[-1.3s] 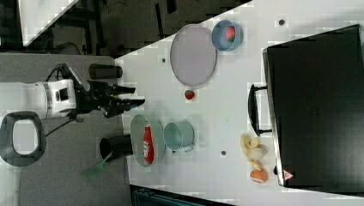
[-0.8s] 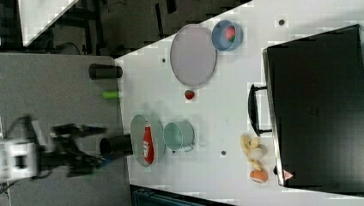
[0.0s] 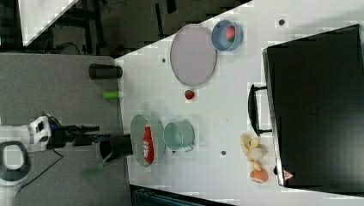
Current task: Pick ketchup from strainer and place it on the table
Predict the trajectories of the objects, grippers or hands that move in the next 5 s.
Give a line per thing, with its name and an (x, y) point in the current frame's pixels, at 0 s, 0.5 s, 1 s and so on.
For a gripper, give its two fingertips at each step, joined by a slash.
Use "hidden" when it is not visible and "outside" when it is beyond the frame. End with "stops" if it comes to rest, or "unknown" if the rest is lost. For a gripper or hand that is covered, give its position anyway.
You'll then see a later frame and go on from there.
red ketchup bottle: (148, 144) (148, 144) (148, 144) (147, 144) (145, 144) (143, 143) (132, 142) (114, 139) (121, 124) (144, 107) (170, 104)
black robot gripper: (100, 129)/(111, 136) (118, 134)/(127, 139) (136, 139)/(142, 142) (147, 142)/(151, 144) (146, 144)/(150, 145) (146, 146)/(148, 146) (136, 145)/(138, 145) (118, 142)/(121, 142) (126, 127)/(128, 128) (149, 110)/(151, 111) (176, 107)/(178, 108)

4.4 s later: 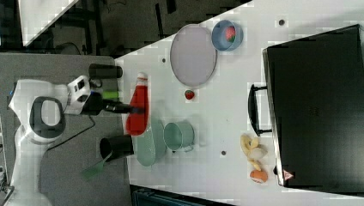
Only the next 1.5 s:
red ketchup bottle: (138, 107) (165, 105) (190, 106) (213, 112)
black robot gripper: (143, 111)/(146, 112) (170, 108)/(172, 109) (194, 109)/(196, 110) (211, 117)/(215, 117)

